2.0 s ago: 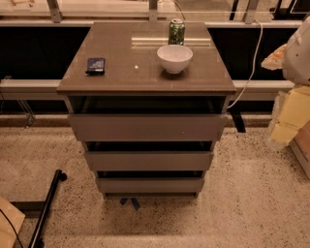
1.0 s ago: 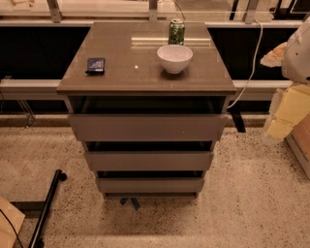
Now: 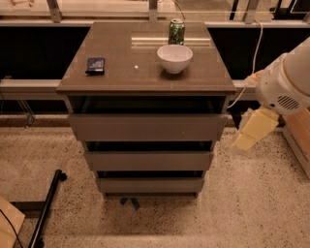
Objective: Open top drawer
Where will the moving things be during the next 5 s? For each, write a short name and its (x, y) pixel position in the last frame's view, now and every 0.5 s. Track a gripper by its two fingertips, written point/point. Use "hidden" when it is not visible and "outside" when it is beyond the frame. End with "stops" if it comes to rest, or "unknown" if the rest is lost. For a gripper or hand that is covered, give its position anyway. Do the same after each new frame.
robot gripper with yellow fingers: (234, 152)/(245, 80) (216, 149)/(229, 88) (207, 146)/(222, 93) (194, 149)/(212, 100) (184, 147)/(204, 106) (178, 145)/(199, 110) (176, 142)/(198, 111) (175, 138)/(198, 107) (174, 131)/(197, 101) (172, 131)/(194, 103) (171, 128)/(193, 103)

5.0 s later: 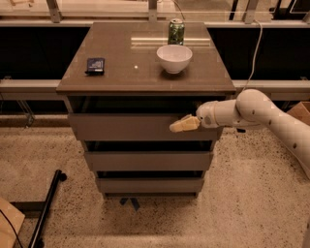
gray top drawer: (147, 117) (147, 119) (147, 120) (147, 121) (147, 121) (147, 120) (147, 119) (147, 121) (146, 123) stops
robot gripper with yellow fingers: (171, 128)/(193, 103) (174, 125)/(184, 111) (174, 124)/(180, 114) (173, 125)/(179, 115) (172, 124)/(177, 115) (170, 124)/(178, 113) (167, 132)/(184, 107) (173, 135)/(187, 113) (174, 131)/(182, 118) (175, 131)/(179, 122) (174, 131)/(178, 123)

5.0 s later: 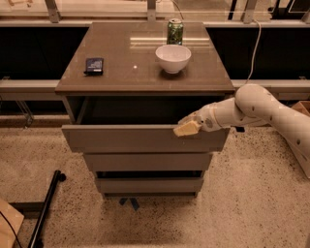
gray top drawer: (146, 124) (146, 124) (147, 124) (147, 125) (146, 128) (146, 132) (145, 133) (146, 134) stops
robot gripper with yellow fingers: (174, 131)/(178, 123) (175, 140)/(183, 121) (175, 149)/(188, 119) (177, 155)/(190, 120) (179, 153)/(189, 128) (183, 152)/(187, 136) (184, 152)/(186, 139) (184, 157)/(191, 137) (185, 163)/(196, 135) (186, 173)/(199, 134) (188, 182)/(201, 141)

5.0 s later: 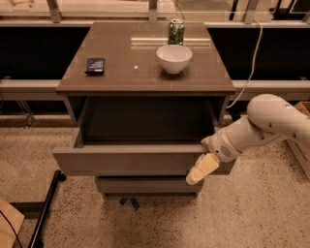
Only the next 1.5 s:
gray top drawer: (145, 136) (145, 138) (145, 140) (145, 143)
robot gripper with yellow fingers: (188, 182)/(201, 141) (189, 175)/(200, 146) (190, 171)/(197, 154) (197, 187)/(205, 155)

